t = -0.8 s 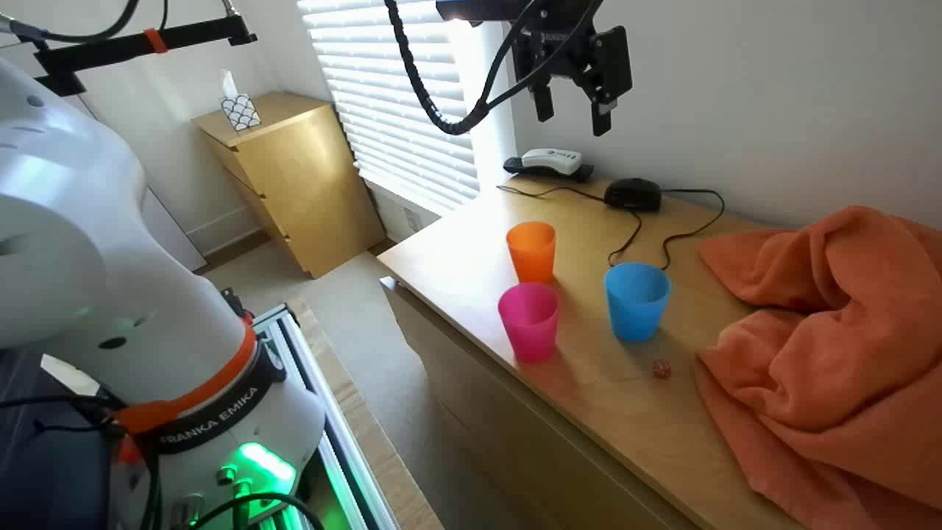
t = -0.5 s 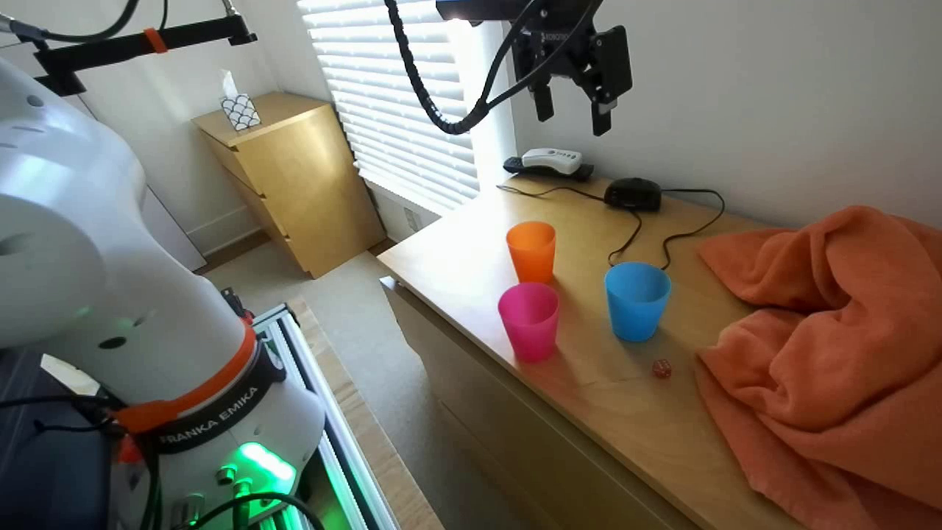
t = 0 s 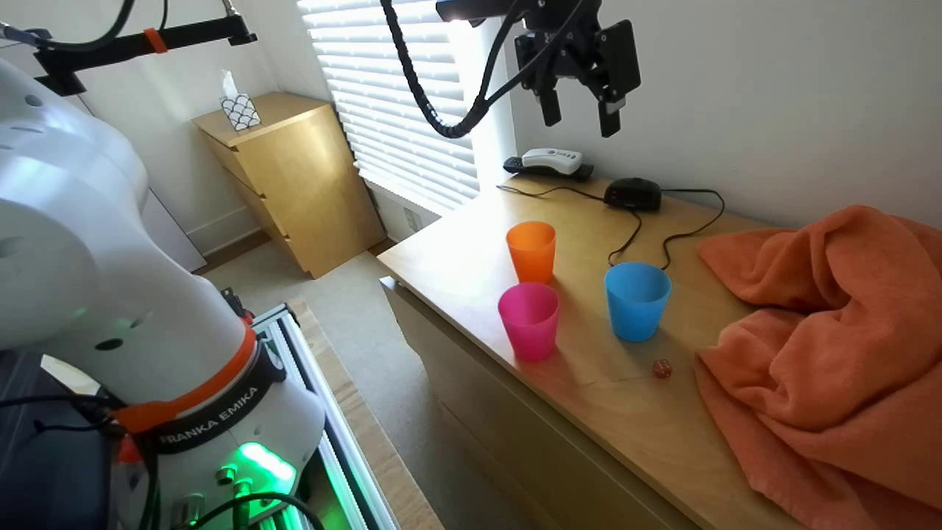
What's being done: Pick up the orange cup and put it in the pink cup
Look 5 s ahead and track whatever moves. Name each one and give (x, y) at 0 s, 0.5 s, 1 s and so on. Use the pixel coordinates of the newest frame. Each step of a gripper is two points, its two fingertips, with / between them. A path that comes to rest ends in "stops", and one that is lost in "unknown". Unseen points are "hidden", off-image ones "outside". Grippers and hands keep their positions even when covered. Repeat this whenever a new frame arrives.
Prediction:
gripper: (611, 133)/(556, 125) (605, 138)/(554, 134) (593, 148)/(546, 139) (560, 198)/(524, 173) (551, 213)/(516, 185) (528, 248)/(493, 214) (536, 267)/(501, 233) (557, 267)/(522, 234) (553, 271)/(530, 247) (544, 267)/(540, 263) (552, 244)/(550, 243)

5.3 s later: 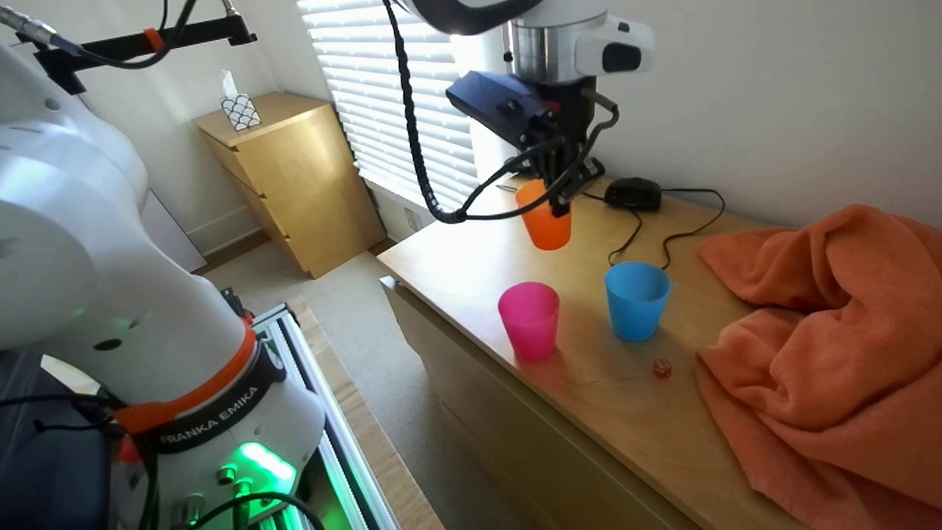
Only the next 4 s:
orange cup: (545, 213) (531, 228) (517, 242) (508, 256) (528, 271) (531, 280) (539, 280) stops
pink cup: (530, 321) (530, 321) (530, 321) (530, 321) (530, 321) (530, 321) (539, 309) (544, 292) (546, 287)
gripper: (560, 216)/(558, 215) (546, 194)/(544, 193) (514, 228)/(511, 226) (528, 257)/(526, 255) (555, 273)/(553, 272) (551, 282)/(548, 280) (559, 286)/(556, 284) (561, 275)/(558, 273) (581, 254)/(549, 235)

